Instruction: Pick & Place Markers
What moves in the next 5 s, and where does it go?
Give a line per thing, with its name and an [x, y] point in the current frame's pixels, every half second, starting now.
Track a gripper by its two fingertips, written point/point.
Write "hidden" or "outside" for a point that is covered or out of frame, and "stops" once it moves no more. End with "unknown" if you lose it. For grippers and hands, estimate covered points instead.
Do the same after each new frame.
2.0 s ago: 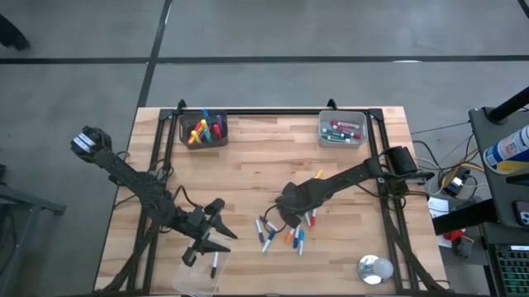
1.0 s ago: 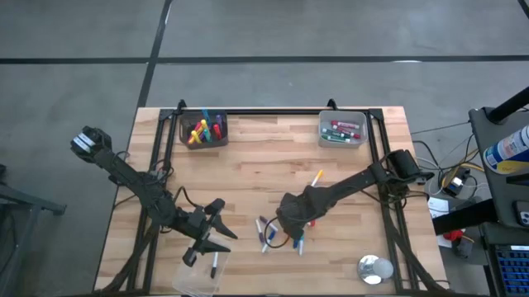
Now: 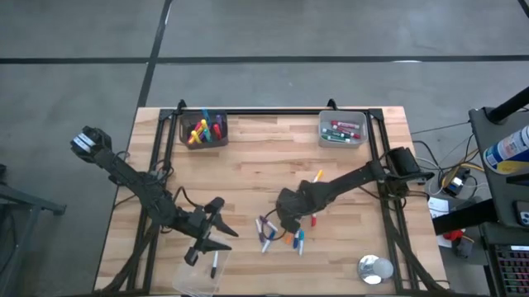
light blue capped marker: hidden [254, 179] [243, 186] [233, 195] [231, 199] [233, 201] [222, 233] [208, 247] [209, 252] stops
robot's left gripper: [238, 237]/[232, 249] [241, 226]/[239, 238] [238, 193]/[241, 203] [241, 195]/[243, 207] [242, 198]/[243, 204] [243, 201]/[243, 204] [229, 239]/[228, 241] [197, 263]/[198, 265] [201, 255]/[202, 260] [219, 229]/[221, 236] [225, 199]/[227, 207]
robot's right gripper: [292, 210]/[292, 209] [266, 189]/[266, 187] [240, 189]/[240, 186] [231, 197]/[231, 195] [230, 197]/[230, 195] [233, 199]/[234, 194] [249, 203]/[250, 192] [252, 202]/[253, 192] [253, 201]/[254, 193] [279, 199]/[281, 192] [295, 183]/[298, 179]

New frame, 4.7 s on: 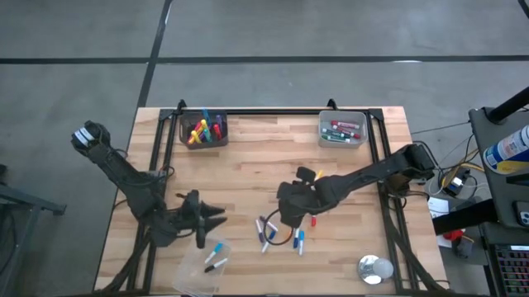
yellow capped marker: [316, 180] hidden hidden hidden [316, 180] [307, 184] hidden [260, 222] [251, 211] [247, 211] [246, 211]
robot's left gripper: [225, 212]/[227, 219] [224, 200]/[226, 209] [224, 212]/[224, 222] [225, 223]/[223, 233] [226, 224]/[223, 233] [226, 223]/[224, 233] [227, 221]/[226, 232] [230, 215]/[230, 226] [240, 204]/[240, 214] [246, 207]/[245, 217] [247, 208]/[246, 214]
robot's right gripper: [286, 197]/[288, 191] [303, 180]/[305, 178] [306, 184]/[313, 181] [312, 182]/[321, 181] [312, 183]/[320, 182] [307, 184]/[308, 184] [282, 192]/[283, 191] [261, 220]/[261, 218] [251, 211]/[251, 209] [247, 210]/[247, 208] [245, 209]/[245, 208]

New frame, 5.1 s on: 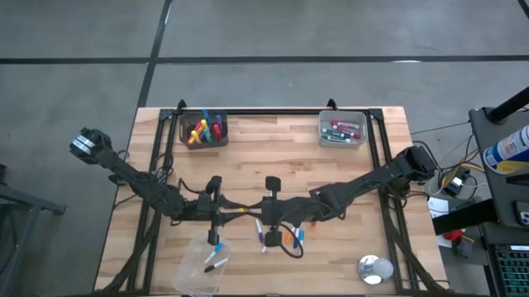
yellow capped marker: [246, 211] [236, 218] hidden hidden [214, 241] stops
red capped marker: [313, 215] [313, 215] [313, 215] [313, 215] [313, 215] [313, 215] [313, 215] [313, 215] hidden hidden [263, 216]
robot's left gripper: [247, 209]/[247, 213] [244, 213]/[244, 216] [216, 243]/[216, 244] [207, 233]/[209, 236] [214, 237]/[216, 242] [232, 208]/[232, 218] stops
robot's right gripper: [245, 209]/[245, 208] [252, 212]/[253, 204] [261, 213]/[262, 202] [264, 212]/[264, 203] [270, 210]/[271, 202] [275, 206]/[278, 199] [304, 213]/[309, 210] [312, 218]/[317, 215] [316, 218]/[320, 216] [304, 221]/[305, 220] [261, 221]/[262, 219]

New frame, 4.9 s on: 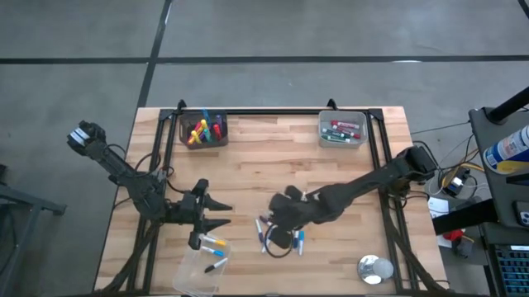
red capped marker: [268, 216] [246, 214] [237, 214] [236, 214] [231, 220] [217, 237] [200, 256] [215, 259] [217, 260] [219, 260] [221, 261]
robot's left gripper: [232, 209]/[231, 221] [232, 209]/[231, 220] [233, 208]/[232, 219] [233, 211]/[233, 214] [233, 213]/[233, 215] [213, 253]/[213, 254] [204, 249]/[205, 251] [211, 251]/[212, 258] [233, 233]/[232, 241] [236, 228]/[234, 237] [236, 228]/[234, 237]
robot's right gripper: [270, 220]/[271, 218] [245, 220]/[245, 218] [236, 215]/[236, 214] [236, 216]/[236, 214] [241, 220]/[241, 214] [258, 223]/[259, 213] [263, 221]/[264, 213] [267, 220]/[268, 213] [287, 220]/[285, 214] [301, 211]/[297, 206] [302, 201]/[298, 196]

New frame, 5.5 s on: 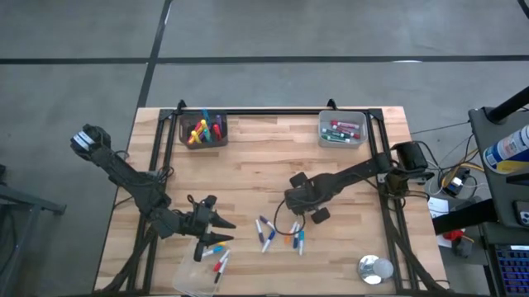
green capped marker: hidden hidden hidden [247, 211] [244, 214] [240, 220] [236, 225] [210, 250] [210, 256] [216, 258] [218, 259]
robot's left gripper: [236, 228]/[234, 237] [237, 220]/[237, 230] [239, 209]/[239, 218] [241, 206]/[242, 215] [242, 206]/[243, 216] [243, 208]/[243, 213] [239, 223]/[239, 226] [206, 258]/[206, 260] [208, 247]/[209, 251] [208, 249]/[209, 255] [230, 245]/[226, 253]
robot's right gripper: [305, 205]/[302, 201] [285, 215]/[285, 214] [260, 221]/[260, 220] [252, 215]/[251, 214] [249, 213]/[249, 212] [248, 213]/[248, 212] [261, 219]/[260, 211] [273, 221]/[272, 212] [276, 221]/[275, 212] [277, 221]/[276, 212] [268, 216]/[271, 210]

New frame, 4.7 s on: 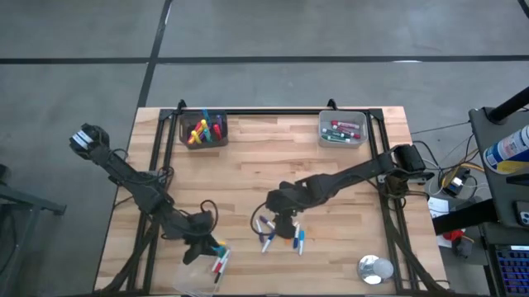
purple capped marker: [269, 224] hidden hidden hidden hidden [253, 215] [249, 217] [247, 217] [233, 239] [214, 243] [204, 241]
robot's left gripper: [218, 248]/[217, 255] [231, 244]/[226, 254] [231, 244]/[226, 254] [231, 244]/[226, 254] [236, 229]/[233, 239] [238, 213]/[238, 222] [242, 210]/[243, 219] [243, 214]/[243, 217] [233, 235]/[232, 237] [205, 249]/[205, 250] [209, 244]/[209, 248]
robot's right gripper: [274, 222]/[275, 214] [270, 215]/[273, 209] [266, 228]/[269, 221] [270, 226]/[272, 221] [274, 212]/[275, 210] [253, 217]/[254, 215] [247, 217]/[247, 215] [247, 217]/[247, 215] [255, 227]/[255, 218] stops

